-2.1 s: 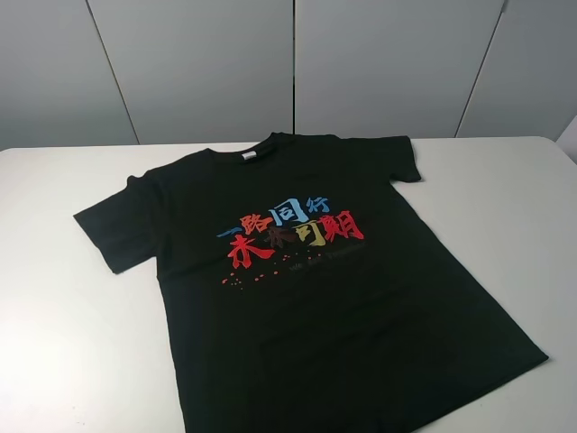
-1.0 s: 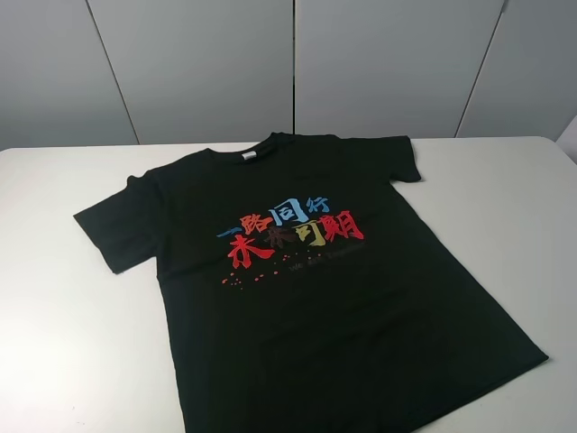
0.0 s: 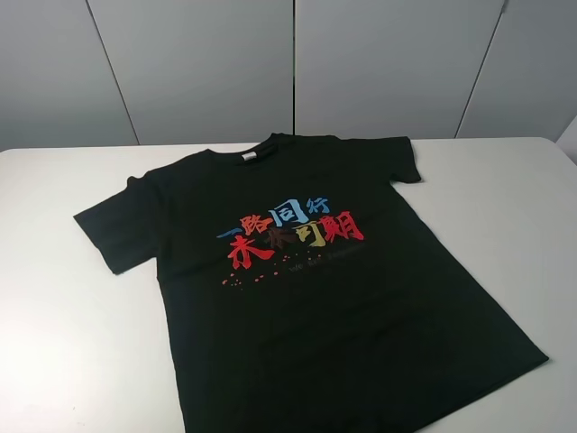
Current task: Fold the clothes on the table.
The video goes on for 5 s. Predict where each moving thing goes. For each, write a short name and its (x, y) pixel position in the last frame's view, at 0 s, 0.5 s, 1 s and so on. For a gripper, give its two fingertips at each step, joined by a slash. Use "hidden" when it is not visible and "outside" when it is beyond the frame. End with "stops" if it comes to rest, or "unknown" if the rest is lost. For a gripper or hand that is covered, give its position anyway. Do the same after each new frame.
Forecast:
left gripper: outside outside (138, 217)/(142, 206) (179, 259)/(182, 244) (195, 283)/(196, 258) (190, 288)/(190, 252) (190, 289)/(188, 251) (190, 289)/(188, 251) (191, 292)/(189, 260) (191, 297)/(189, 274) (195, 292)/(194, 283)
right gripper: outside outside (389, 174)/(386, 165) (397, 195)/(390, 170) (399, 202)/(390, 169) (398, 200)/(389, 166) (392, 207)/(384, 174) (389, 228)/(381, 195) (389, 236)/(382, 209) (386, 236)/(380, 218) (381, 231)/(378, 224)

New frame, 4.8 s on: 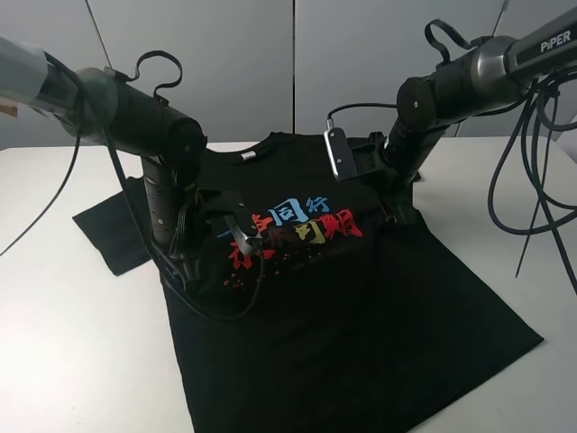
black printed T-shirt: (306, 280) (300, 284) (300, 286) (300, 291) (300, 295) (300, 295) (294, 292) (294, 283) (299, 266) (306, 243) (334, 195)
left gripper: (192, 294)/(191, 280) (196, 291)/(194, 286) (184, 301)/(184, 295) (179, 318)/(180, 311) (174, 332)/(176, 325) (174, 332)/(176, 325) (174, 332)/(176, 325) (180, 324)/(181, 317) (186, 282)/(187, 275) (176, 215)/(179, 210) (172, 145)/(176, 140)
right gripper: (381, 232)/(379, 223) (382, 230)/(379, 224) (391, 228)/(387, 217) (393, 235)/(383, 215) (391, 242)/(377, 213) (378, 240)/(366, 218) (368, 236)/(361, 224) (369, 223)/(366, 217) (396, 199)/(392, 194) (432, 178)/(428, 171) (479, 158)/(475, 152)

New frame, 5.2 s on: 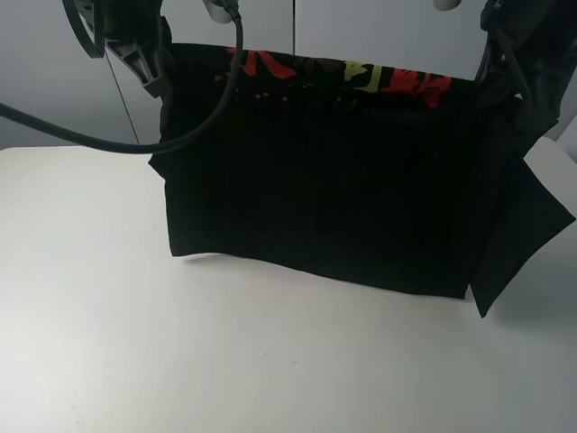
black printed T-shirt: (347, 172) (338, 154) (327, 85) (316, 177) (316, 226) (316, 234) (321, 232) stops
left gripper: (170, 111)/(175, 106) (189, 115)/(192, 111) (184, 64)/(189, 59) (163, 135)/(167, 130) (151, 222)/(154, 217) (163, 236)/(166, 231) (186, 231)/(189, 226) (207, 226)/(210, 221) (214, 222)/(215, 217) (217, 211)/(204, 204) (206, 199)/(161, 189)
right gripper: (502, 149)/(498, 143) (474, 141)/(470, 135) (455, 104)/(452, 98) (436, 173)/(433, 166) (436, 246)/(433, 239) (430, 243)/(427, 236) (429, 240)/(425, 233) (424, 238)/(421, 232) (409, 239)/(407, 233) (396, 228)/(406, 221) (384, 210)/(429, 199)

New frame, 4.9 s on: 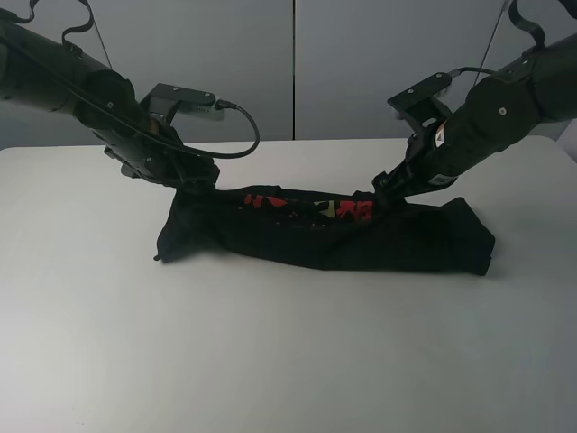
black printed T-shirt: (325, 230) (325, 230) (325, 231) (325, 231) (325, 231) (324, 231) (320, 230) (312, 229) (312, 227) (317, 214) (302, 206)
left gripper: (209, 200)/(165, 187) (198, 196)/(150, 195) (196, 213)/(150, 213) (195, 226)/(150, 226) stops
right gripper: (379, 214)/(417, 204) (403, 201)/(467, 184) (417, 210)/(480, 202) (425, 221)/(487, 219) (417, 233)/(474, 231) (414, 242)/(459, 240) (414, 241)/(441, 241) (410, 238)/(423, 239) (412, 225)/(423, 227) (418, 189)/(428, 192) (386, 163)/(394, 167)

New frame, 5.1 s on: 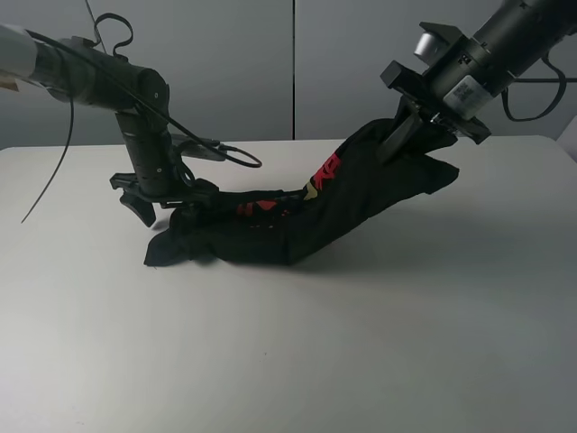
black printed T-shirt: (298, 205) (276, 211) (253, 218) (241, 219) (238, 218) (237, 218) (234, 220) (228, 223) stops
left gripper: (196, 226)/(150, 226) (197, 226)/(150, 227) (198, 226)/(151, 227) (199, 219)/(153, 219) (199, 206)/(155, 205) (212, 163)/(166, 163) (219, 127)/(174, 133) stops
right gripper: (380, 160)/(387, 164) (318, 165)/(324, 170) (256, 169)/(261, 175) (231, 172)/(235, 178) (229, 172)/(234, 179) (227, 175)/(232, 180) (218, 182)/(223, 187) (196, 189)/(209, 199) (169, 171)/(200, 194) (149, 152)/(184, 179) (221, 198)/(268, 197)

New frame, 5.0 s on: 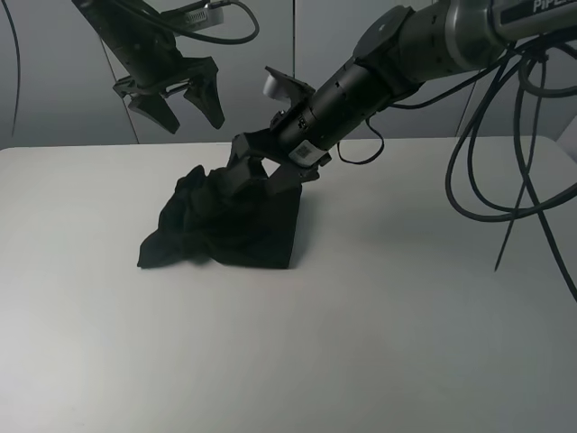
left gripper: (219, 128)/(174, 133) (219, 128)/(174, 132) (217, 128)/(172, 132) (198, 106)/(154, 105) (132, 105)/(78, 103) outside outside outside outside outside outside
right gripper: (223, 195)/(270, 194) (190, 211)/(237, 209) (133, 188)/(181, 189) (183, 176)/(216, 175) (259, 176)/(291, 170) (256, 207)/(287, 199) (232, 238)/(261, 227) (200, 238)/(227, 226) (155, 228)/(181, 217) (120, 214)/(144, 201) (159, 154)/(181, 139)

